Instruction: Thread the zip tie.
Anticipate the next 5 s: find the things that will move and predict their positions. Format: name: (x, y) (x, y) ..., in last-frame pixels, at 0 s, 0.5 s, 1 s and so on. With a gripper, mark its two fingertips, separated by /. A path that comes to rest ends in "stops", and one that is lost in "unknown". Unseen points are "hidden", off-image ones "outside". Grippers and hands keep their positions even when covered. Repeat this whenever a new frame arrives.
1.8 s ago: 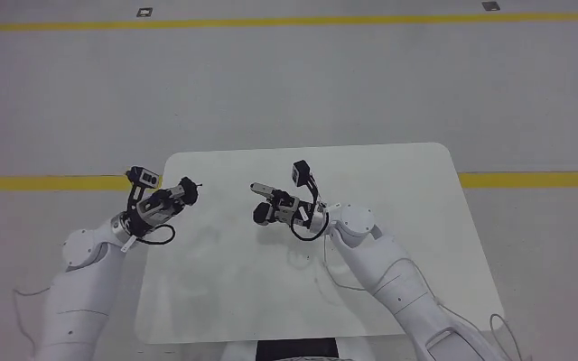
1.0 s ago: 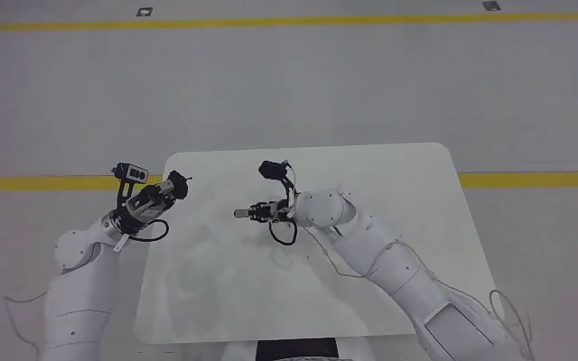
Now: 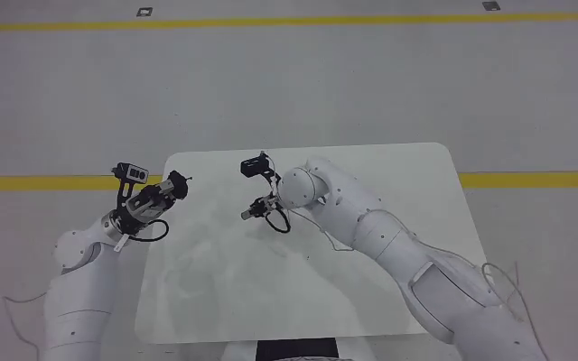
robot's right gripper: (240, 218)/(279, 200) (247, 220)/(288, 199) (250, 217)/(290, 196) (264, 216)/(285, 204) (274, 214)/(275, 214) (272, 215)/(280, 211) (277, 214)/(277, 214) (275, 211)/(276, 211) (271, 207)/(272, 207) (273, 196)/(274, 196) (265, 191)/(266, 191)

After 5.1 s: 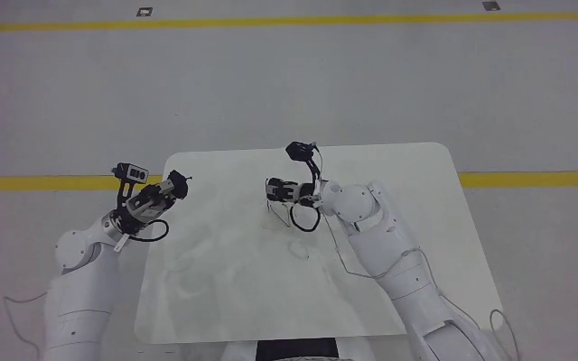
black zip tie: (177, 183) (201, 180) (208, 179) stops
black zip tie: (267, 195) (245, 151) (238, 148) (229, 147) (228, 152) stops
robot's left gripper: (185, 178)/(185, 178) (208, 174)/(207, 173) (215, 173)/(215, 173) stops
robot's right gripper: (264, 188)/(264, 188) (245, 144)/(245, 144) (239, 140)/(240, 140) (230, 140)/(230, 140) (228, 146)/(228, 145) stops

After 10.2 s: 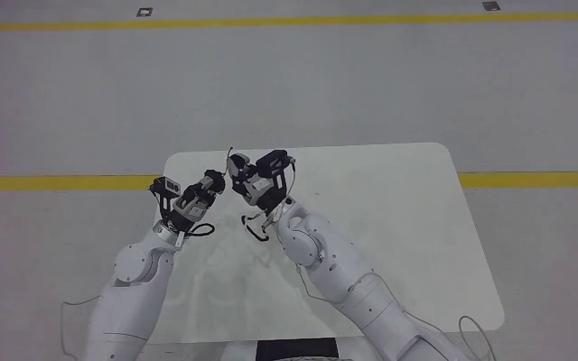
black zip tie: (211, 180) (211, 180) (212, 179) (210, 178) (201, 173) (196, 171) (197, 172) stops
black zip tie: (226, 165) (226, 168) (227, 167) (224, 166) (213, 159) (207, 155) stops
robot's left gripper: (220, 173)/(219, 172) (220, 173)/(219, 172) (220, 173)/(219, 172) (220, 172)/(219, 172) (209, 168)/(208, 168) (205, 164)/(205, 164) (204, 164)/(204, 164) (209, 171)/(209, 170) stops
robot's right gripper: (226, 159)/(226, 159) (225, 162)/(225, 162) (219, 163)/(243, 151) (243, 153)/(289, 132) (245, 158)/(293, 133) (240, 177)/(286, 139) (233, 184)/(275, 142) (227, 193)/(266, 149) (216, 194)/(244, 159) (219, 181)/(230, 168) (215, 180)/(226, 166)

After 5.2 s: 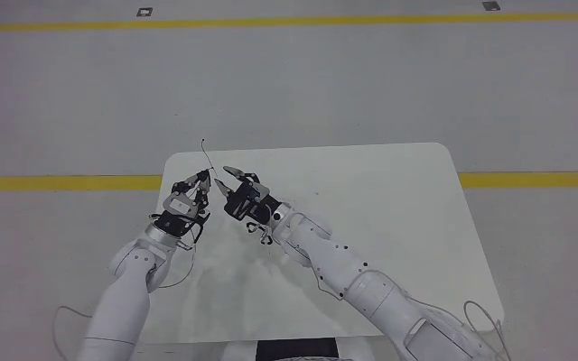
black zip tie: (200, 174) (200, 174) (200, 174) (200, 174) (200, 174) (202, 173) (203, 173) (205, 176) (205, 185) (202, 190) (199, 190)
black zip tie: (209, 159) (209, 159) (209, 159) (219, 168) (231, 174) (234, 174) (232, 173) (234, 175) (233, 185) (230, 189) (225, 188)
robot's left gripper: (209, 171)/(209, 170) (209, 171)/(209, 170) (209, 171)/(209, 170) (209, 171)/(209, 170) (209, 171)/(209, 170) (209, 171)/(209, 170) (209, 171)/(209, 170) (211, 172)/(211, 172) (207, 187)/(206, 187) (207, 188)/(207, 188) (197, 186)/(196, 185)
robot's right gripper: (214, 180)/(224, 166) (213, 177)/(222, 166) (213, 171)/(216, 168) (223, 174)/(224, 174) (240, 177)/(240, 176) (250, 174)/(251, 173) (258, 189)/(294, 156) (264, 188)/(304, 156) (264, 188)/(304, 156) (264, 188)/(304, 156) (279, 183)/(321, 156)

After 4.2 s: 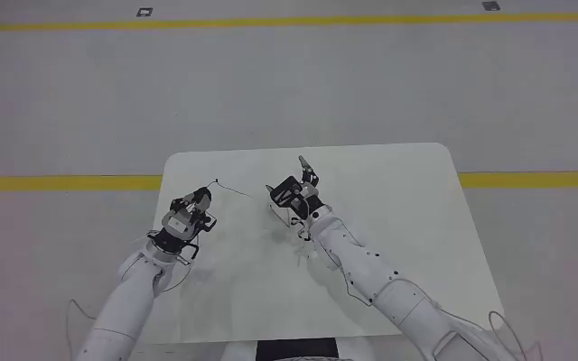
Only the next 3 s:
black zip tie: (232, 190) (228, 189) (224, 188) stops
robot's left gripper: (207, 188)/(207, 188) (202, 186)/(201, 185) stops
robot's right gripper: (264, 188)/(304, 156) (269, 186)/(310, 156) (283, 180)/(325, 157) stops

